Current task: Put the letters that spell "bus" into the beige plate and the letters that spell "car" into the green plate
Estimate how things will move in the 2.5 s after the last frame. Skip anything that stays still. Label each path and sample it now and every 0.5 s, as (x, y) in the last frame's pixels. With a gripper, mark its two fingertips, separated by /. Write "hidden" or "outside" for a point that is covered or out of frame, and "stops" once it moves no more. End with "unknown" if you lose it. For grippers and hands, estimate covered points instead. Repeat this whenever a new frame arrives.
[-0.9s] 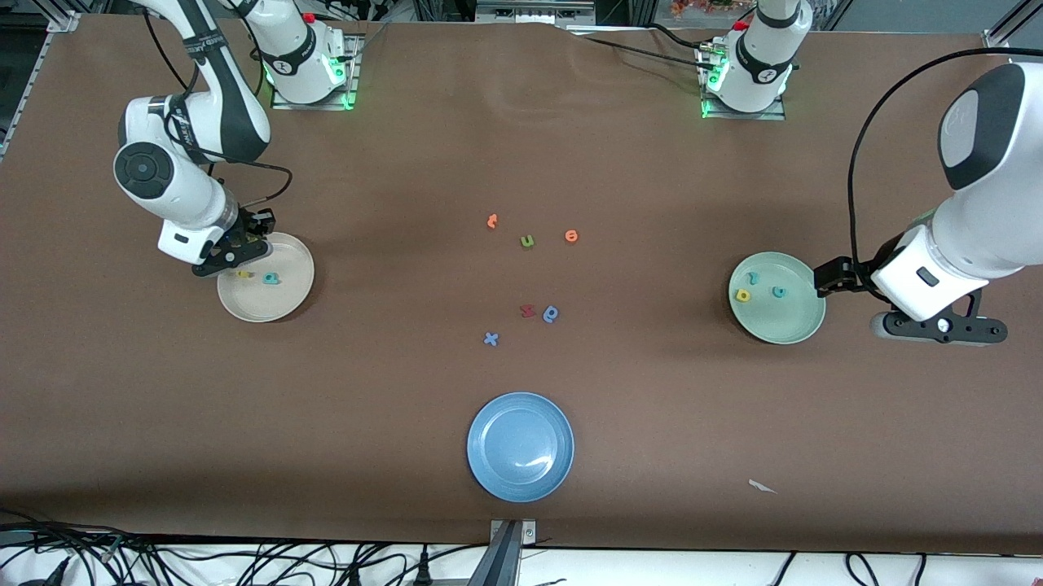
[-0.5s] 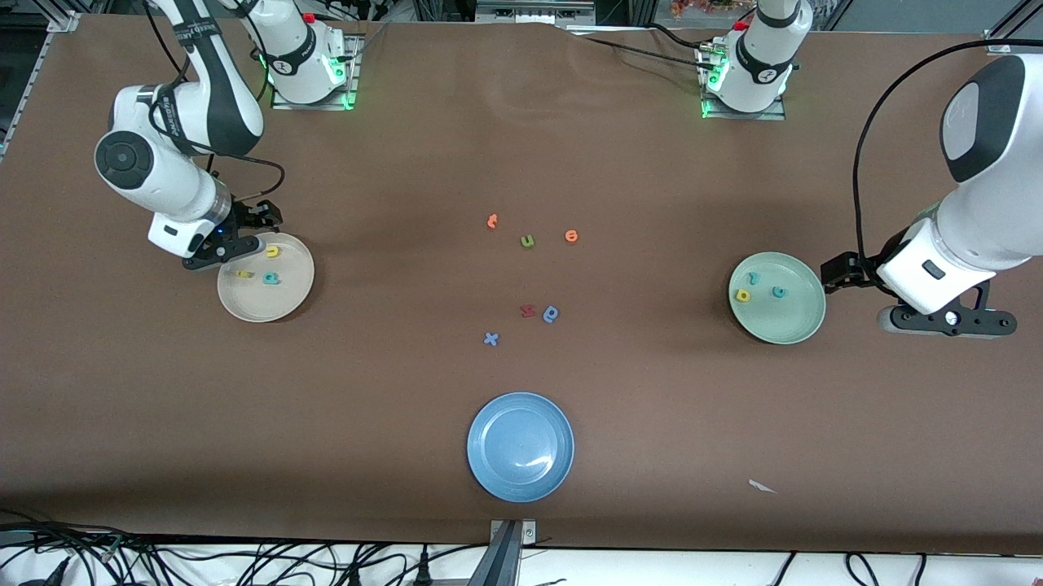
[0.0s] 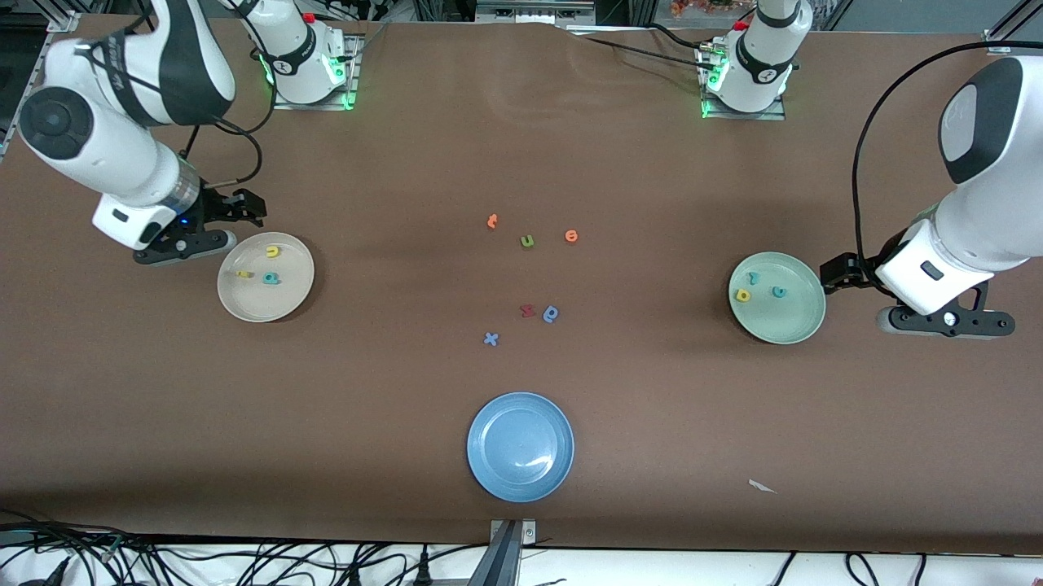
robot's right gripper: (205, 234)/(257, 223) (151, 210)/(214, 198) (107, 195)/(174, 186) (86, 187)/(155, 179) (64, 185)/(136, 179) (68, 188)/(139, 182)

